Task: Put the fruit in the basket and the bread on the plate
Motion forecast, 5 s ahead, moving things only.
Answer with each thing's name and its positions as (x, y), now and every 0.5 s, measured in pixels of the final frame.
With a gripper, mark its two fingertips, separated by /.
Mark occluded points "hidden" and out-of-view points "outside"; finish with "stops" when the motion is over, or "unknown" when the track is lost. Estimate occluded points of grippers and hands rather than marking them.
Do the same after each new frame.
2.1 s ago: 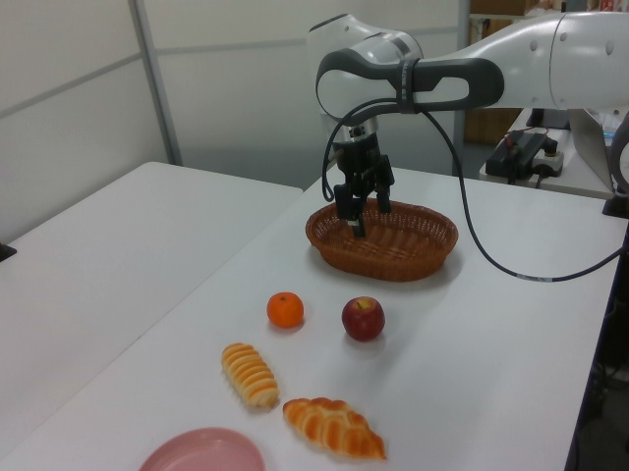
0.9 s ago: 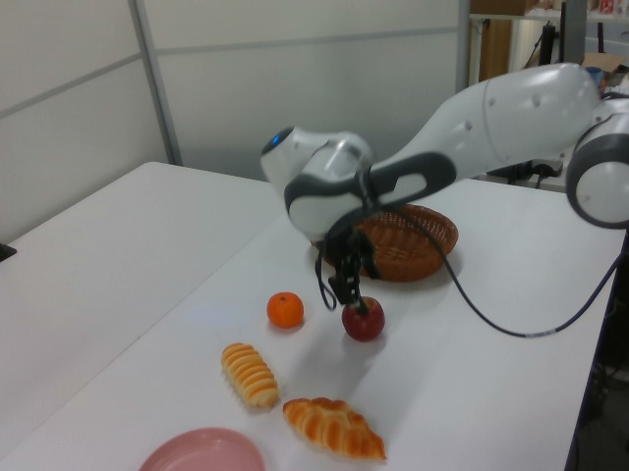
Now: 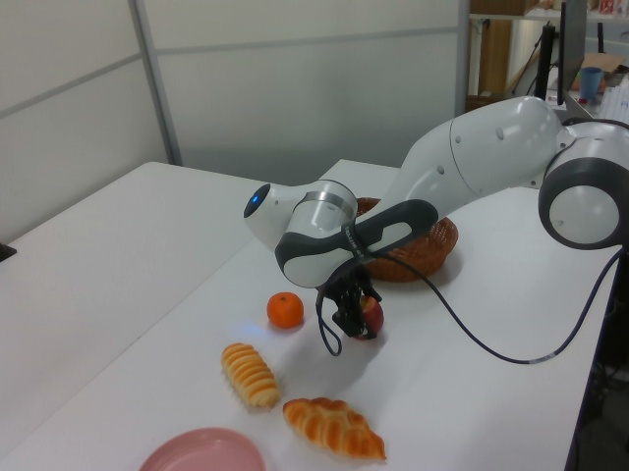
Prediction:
red apple: (363, 318) (353, 249) (349, 209) (347, 228) (354, 226) (378, 233) (392, 243) stops
orange: (285, 310) (285, 310) (285, 310) (285, 310) (285, 310) (285, 310) (285, 310) (286, 312) (290, 298) (311, 238) (339, 220)
gripper: (379, 303)/(374, 336) (373, 241)/(356, 266) (362, 207)/(341, 226) (360, 228)/(339, 248) (364, 203)/(339, 222) (319, 227)/(295, 249) (290, 275)/(270, 303) (297, 294)/(280, 324) (300, 298)/(286, 323) (316, 241)/(294, 258) (353, 215)/(330, 228)

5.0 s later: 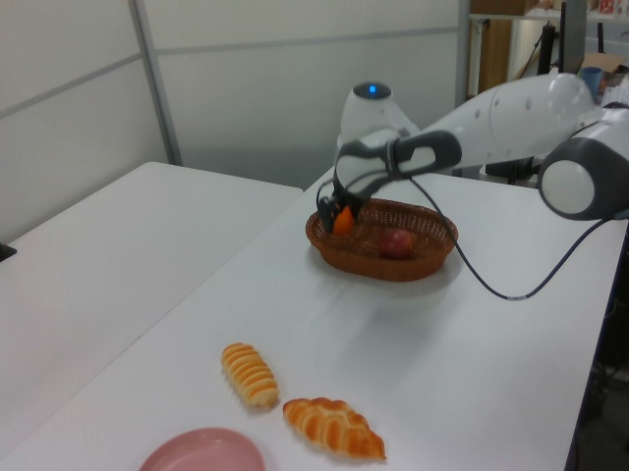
orange: (339, 220) (351, 235) (351, 236) (351, 236) hidden (351, 236) stops
gripper: (353, 215)/(330, 228) (365, 222)/(340, 238) (346, 204)/(317, 220) (288, 265)/(259, 287) (254, 331)/(229, 363) (272, 350)/(255, 386) (270, 365)/(263, 380) (269, 339)/(269, 339) (279, 296)/(276, 299) (259, 323)/(244, 348) (264, 358)/(247, 398)

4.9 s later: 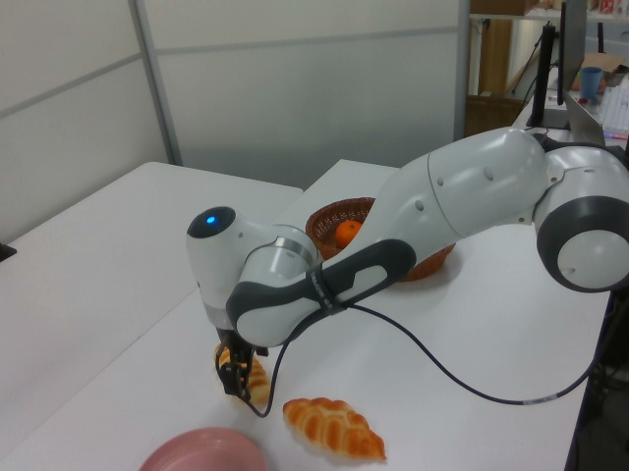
ridged bread roll: (243, 372) (243, 373) (245, 371) (255, 316) (322, 222) (354, 208) (283, 275) (204, 368) (191, 453) (196, 469) (198, 469)
gripper: (262, 355)/(245, 395) (264, 365)/(250, 400) (261, 377)/(255, 392) (268, 331)/(263, 338) (328, 233)/(321, 238) (360, 218)/(353, 221) (281, 271)/(274, 276) (208, 376)/(202, 385) outside (235, 455)/outside (297, 368)/(284, 418)

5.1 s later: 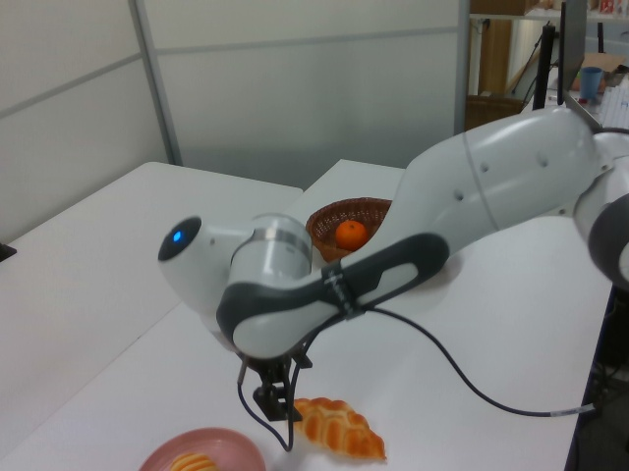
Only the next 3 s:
golden croissant: (334, 428) (334, 428) (338, 419) (319, 401) (261, 412) (214, 448) (221, 459)
gripper: (305, 368)/(294, 418) (324, 388)/(319, 438) (325, 396)/(323, 424) (313, 385)/(312, 396) (239, 375)/(235, 386) (203, 444)/(200, 455) (214, 425)/(205, 460)

